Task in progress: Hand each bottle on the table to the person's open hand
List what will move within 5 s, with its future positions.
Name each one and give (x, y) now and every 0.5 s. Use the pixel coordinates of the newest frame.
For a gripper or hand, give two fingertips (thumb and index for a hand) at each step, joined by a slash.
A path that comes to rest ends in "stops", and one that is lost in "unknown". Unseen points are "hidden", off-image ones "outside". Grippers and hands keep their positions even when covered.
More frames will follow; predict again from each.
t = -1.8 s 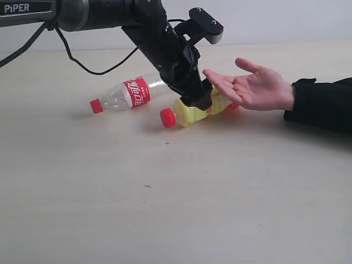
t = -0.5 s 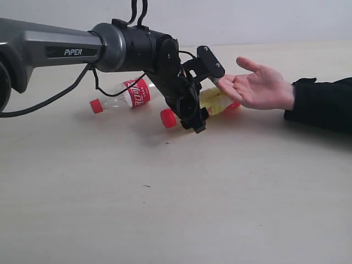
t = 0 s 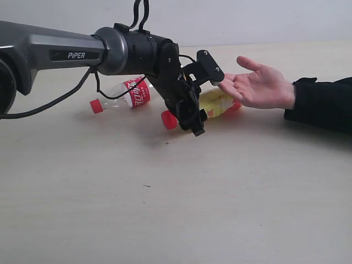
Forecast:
yellow drink bottle with red cap: (203, 108) (203, 108) (202, 103) (186, 59) (183, 26) (234, 31) (267, 44) (267, 46) (259, 44) (252, 43) (249, 66)
person's hand: (239, 59)/(210, 73) (239, 57)/(211, 71) (240, 55)/(210, 69) (239, 57)/(208, 70) (238, 60)/(205, 73) (238, 63)/(203, 78) (238, 65)/(204, 80) (238, 65)/(205, 79) (238, 66)/(206, 78) (238, 66)/(207, 76) (241, 68)/(206, 79)
robot's left gripper: (187, 107)/(200, 130) (188, 107)/(200, 130) (181, 104)/(195, 126) (151, 60)/(170, 85) (171, 31)/(199, 54) (210, 44)/(247, 57) (256, 74)/(297, 61) (240, 89)/(278, 80) (237, 20)/(273, 38) (230, 18)/(226, 58) (222, 40)/(194, 69)

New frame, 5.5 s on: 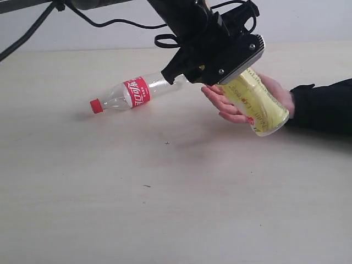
yellow drink bottle with red cap: (247, 95) (256, 100) (256, 105) (255, 103) (264, 94) (280, 80) (292, 69) hidden hidden hidden hidden
person's hand: (245, 70)/(205, 84) (249, 74)/(205, 91) (256, 81)/(206, 101) (258, 81)/(207, 100) (263, 68)/(215, 87) (271, 46)/(229, 65) (277, 29)/(240, 48) outside outside outside outside
robot's left gripper: (243, 61)/(212, 85) (254, 68)/(224, 91) (253, 77)/(226, 99) (257, 69)/(228, 99) (258, 64)/(227, 99) (257, 35)/(227, 78) (212, 14)/(212, 16) (134, 28)/(135, 28) (100, 83)/(101, 84) (117, 114)/(118, 115) (118, 116)/(119, 117)

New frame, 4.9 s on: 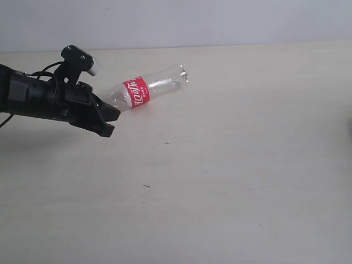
clear cola bottle with red label: (142, 90) (142, 90) (142, 90) (142, 90) (142, 90) (142, 90) (142, 90) (142, 90) (142, 90) (141, 89) (142, 75)
person's hand: outside outside (275, 17)/(246, 29) (239, 62)/(207, 73) (238, 64)/(206, 77) (237, 66)/(206, 80) (237, 67)/(205, 81) stops
robot's left gripper: (118, 115)/(119, 116) (118, 117)/(119, 117) (118, 117)/(119, 117) (118, 117)/(119, 117) (117, 109)/(118, 110) (94, 51)/(94, 51) (114, 64)/(114, 65) (125, 67)/(143, 85) (133, 65)/(147, 86) (131, 85)/(143, 106) (126, 78)/(136, 94)

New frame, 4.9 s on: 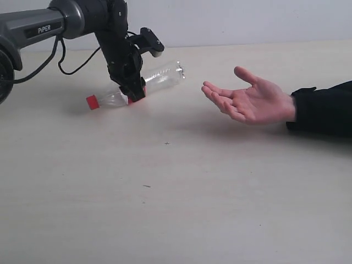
clear cola bottle with red label: (139, 86) (153, 32) (186, 26) (195, 31) (244, 71) (264, 94) (254, 96) (250, 95) (248, 94) hidden hidden
person's hand: (237, 69)/(205, 83) (236, 70)/(205, 84) (236, 69)/(204, 84) (237, 69)/(205, 84) (237, 70)/(204, 85) (241, 73)/(208, 91) (251, 79)/(209, 96) (254, 79)/(205, 95) (255, 77)/(201, 94) outside outside
robot's left gripper: (129, 86)/(138, 101) (130, 29)/(136, 51) (177, 20)/(174, 48) (183, 18)/(172, 47) (239, 49)/(212, 72) (264, 71)/(238, 90) (246, 76)/(226, 95) (249, 70)/(224, 96) (246, 63)/(220, 90) (240, 35)/(215, 69) (198, 12)/(200, 21)

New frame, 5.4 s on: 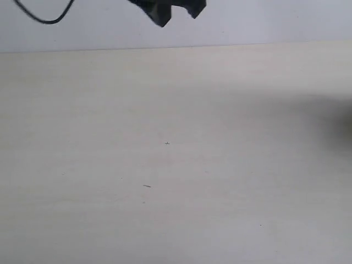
robot's left gripper: (164, 21)/(164, 21) (7, 89)/(8, 89) outside outside outside outside outside stops

